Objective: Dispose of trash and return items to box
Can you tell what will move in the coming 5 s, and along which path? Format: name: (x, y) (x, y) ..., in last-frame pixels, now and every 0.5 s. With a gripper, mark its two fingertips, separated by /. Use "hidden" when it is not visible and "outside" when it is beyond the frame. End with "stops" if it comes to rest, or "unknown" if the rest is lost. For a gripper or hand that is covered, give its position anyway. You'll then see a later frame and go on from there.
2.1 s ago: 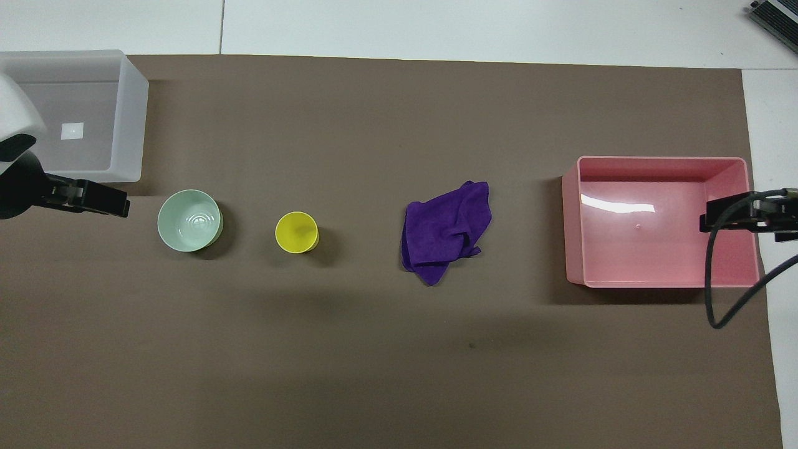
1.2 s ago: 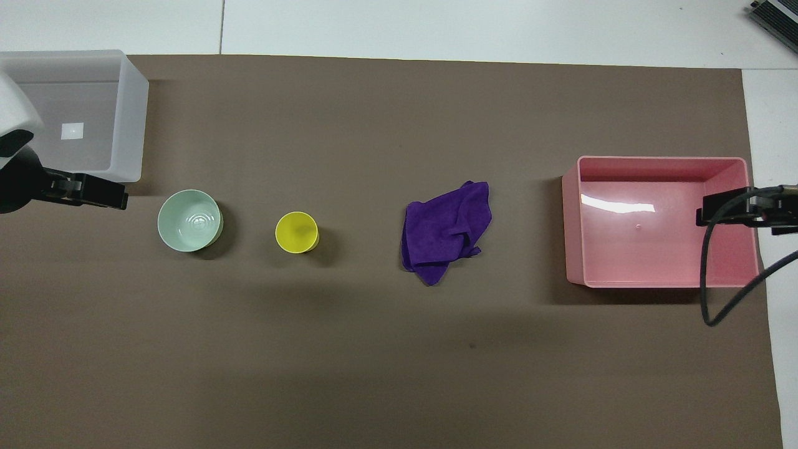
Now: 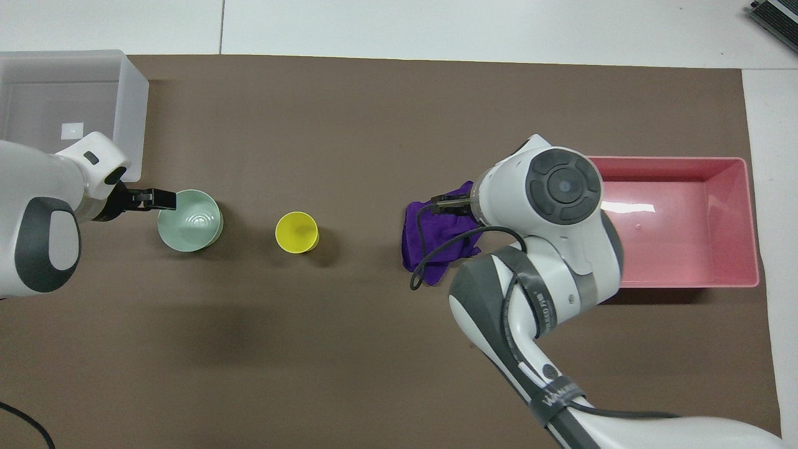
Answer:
pale green bowl: (190, 221) (190, 221) (190, 211) (172, 194) (144, 181) (121, 168) (82, 153) (45, 126) (28, 101) (37, 94) (41, 91)
purple cloth: (445, 229) (445, 229) (445, 229) (449, 229) (473, 222) (544, 201) (635, 200) (657, 213) (643, 223) stops
robot's left gripper: (168, 203)/(120, 205) (183, 212)/(142, 215) (170, 213)/(165, 213) (144, 193)/(143, 193) (107, 183)/(106, 183) (89, 172)/(88, 172) (40, 151)/(38, 151) (0, 140)/outside outside outside (4, 96)/(2, 96)
robot's right gripper: (495, 205)/(446, 206) (467, 219)/(423, 223) (465, 229)/(429, 234) (459, 232)/(454, 232) (489, 219)/(484, 220) (563, 196)/(557, 195) (678, 188)/(672, 187) (688, 212)/(683, 212) (655, 220)/(650, 219) (662, 217)/(625, 212) (669, 206)/(616, 198)

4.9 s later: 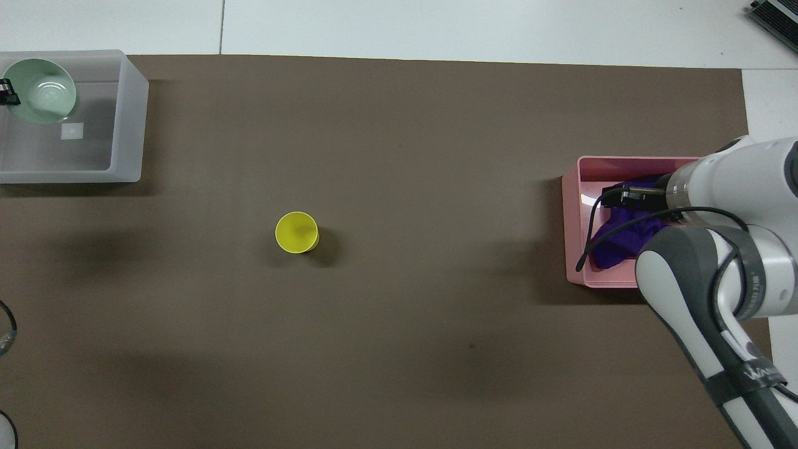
pale green bowl: (41, 91) (41, 91) (41, 91) (41, 91) (39, 90) (53, 100) (67, 107) (65, 109) hidden (65, 110) (65, 110)
robot's left gripper: (3, 97)/(2, 97) (4, 96)/(3, 96) (5, 97)/(3, 97) (5, 97)/(4, 97) (2, 95)/(0, 95) (17, 106)/(15, 106) (35, 109)/(20, 112) (54, 101)/(4, 103) (176, 157)/(126, 155) (276, 198)/(228, 197) (290, 231)/(265, 229)
robot's right gripper: (659, 209)/(607, 202) (720, 200)/(656, 190) (775, 218)/(702, 206) outside/(744, 218) outside/(737, 227) outside/(731, 228) stops

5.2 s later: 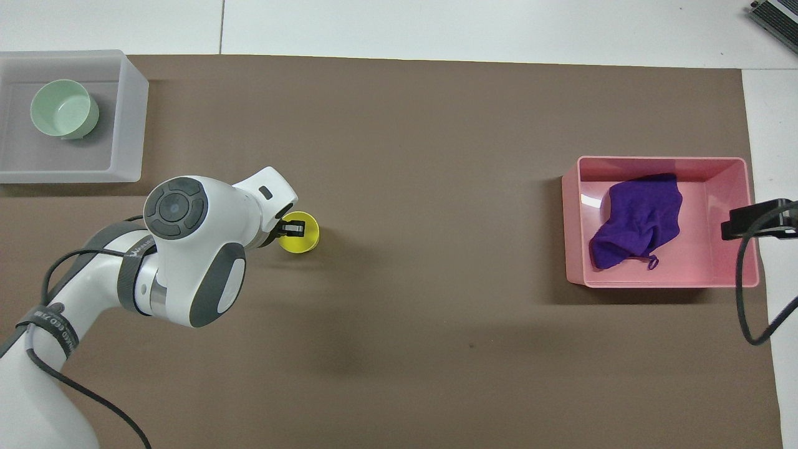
yellow cup: (297, 232) (262, 190) (124, 144) (33, 129) (29, 126) (44, 123) stops
robot's left gripper: (285, 229)/(275, 228) (242, 191)/(240, 191) (91, 140)/(90, 140) outside outside (13, 123)/(12, 123) (14, 124)/(13, 124) (23, 115)/outside (59, 98)/(3, 97) (119, 131)/(58, 126) (120, 150)/(55, 145)

